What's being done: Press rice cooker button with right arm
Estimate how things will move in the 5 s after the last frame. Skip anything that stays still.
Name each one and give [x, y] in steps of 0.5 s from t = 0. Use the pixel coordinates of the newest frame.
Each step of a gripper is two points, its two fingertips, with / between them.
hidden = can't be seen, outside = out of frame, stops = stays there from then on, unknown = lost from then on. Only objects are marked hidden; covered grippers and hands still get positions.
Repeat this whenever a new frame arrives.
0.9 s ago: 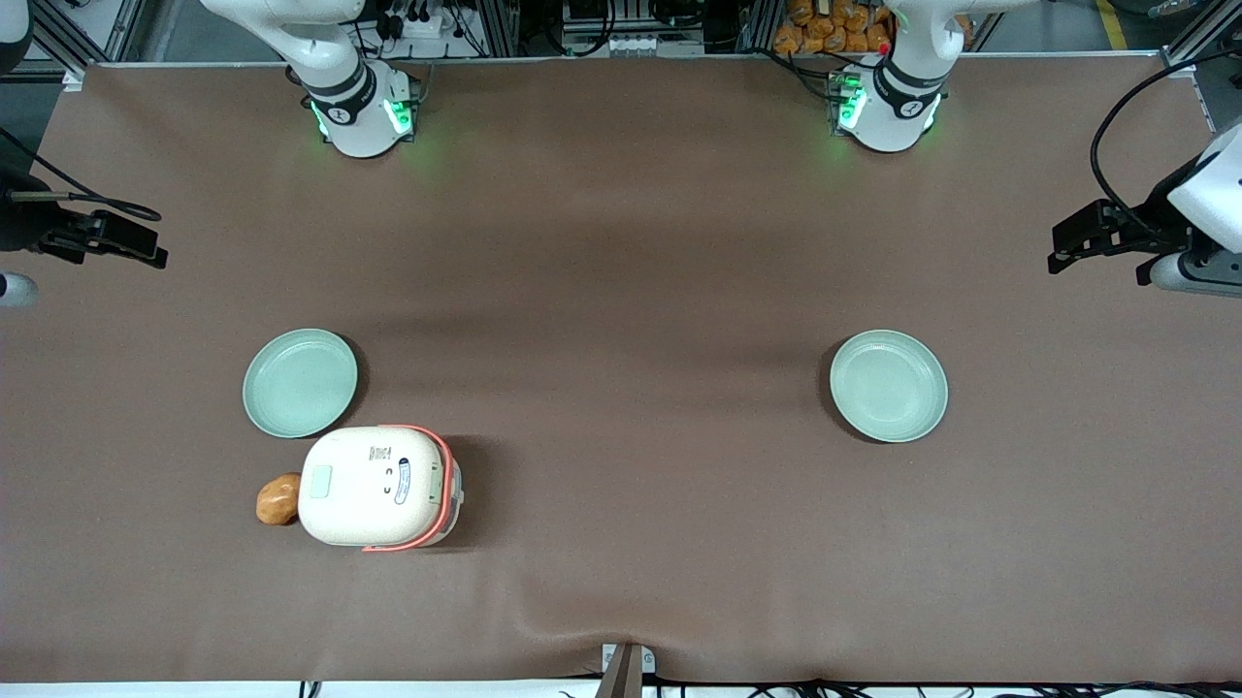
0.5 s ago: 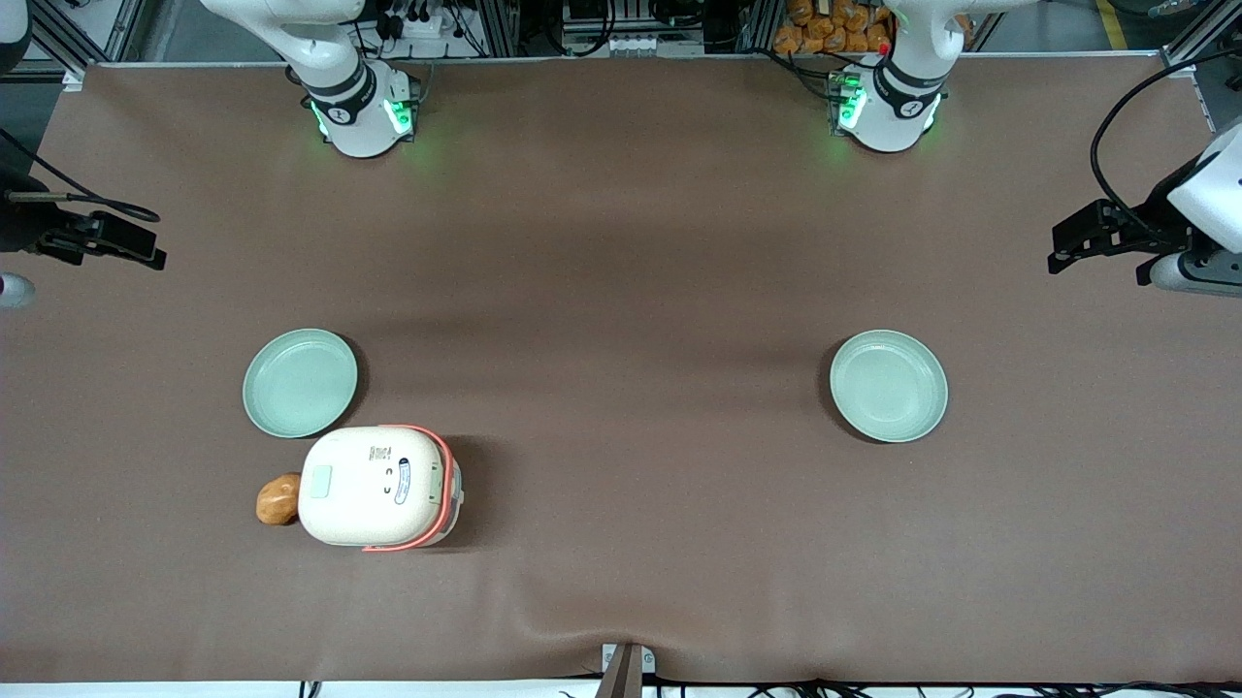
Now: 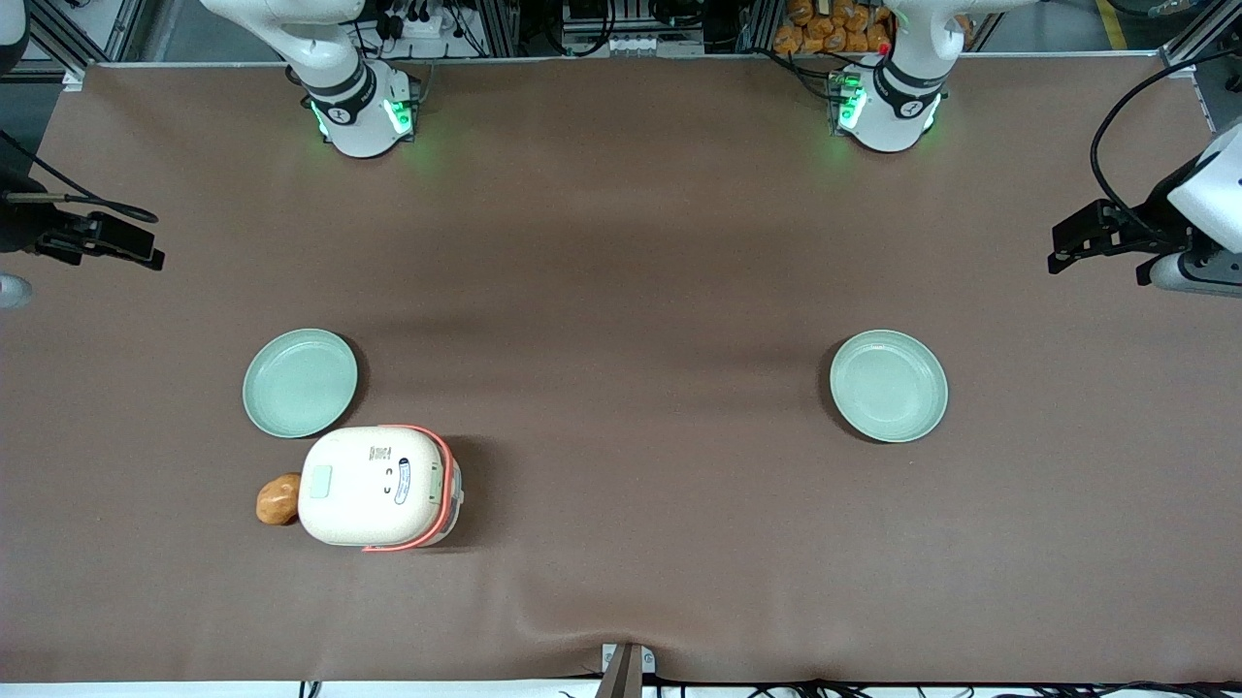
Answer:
gripper: [86, 259]/[160, 263] [112, 269]/[187, 269] [169, 332]/[242, 327] [241, 399]/[282, 394] [303, 446]/[304, 446] [316, 471]/[317, 471] [310, 477]/[311, 477] stops

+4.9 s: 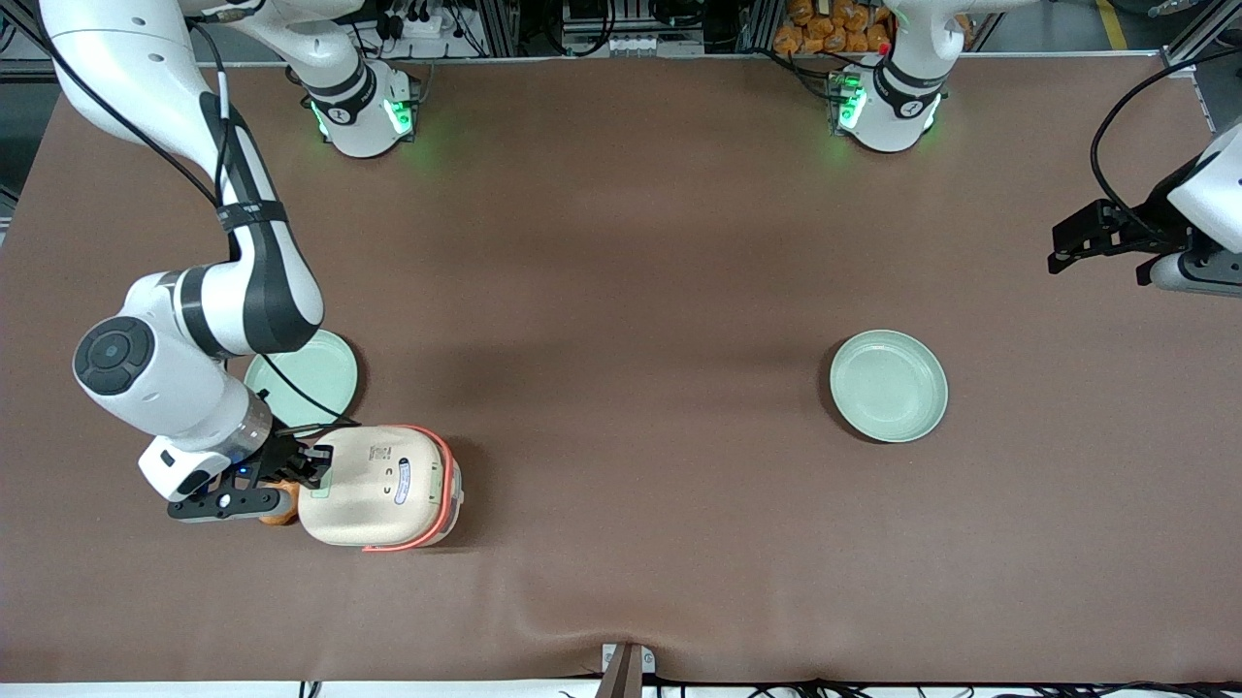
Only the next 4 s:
white rice cooker lid: [373, 487] [373, 487] [370, 485] [368, 481] [385, 475] [398, 473] stops
gripper: [316, 483]/[316, 483] [318, 483]/[319, 483] [317, 485]/[318, 485] [283, 470]/[316, 466] [227, 395]/[298, 386] [147, 307]/[224, 301] [103, 263]/[181, 261] [44, 261]/[123, 260] [46, 262]/[125, 260]

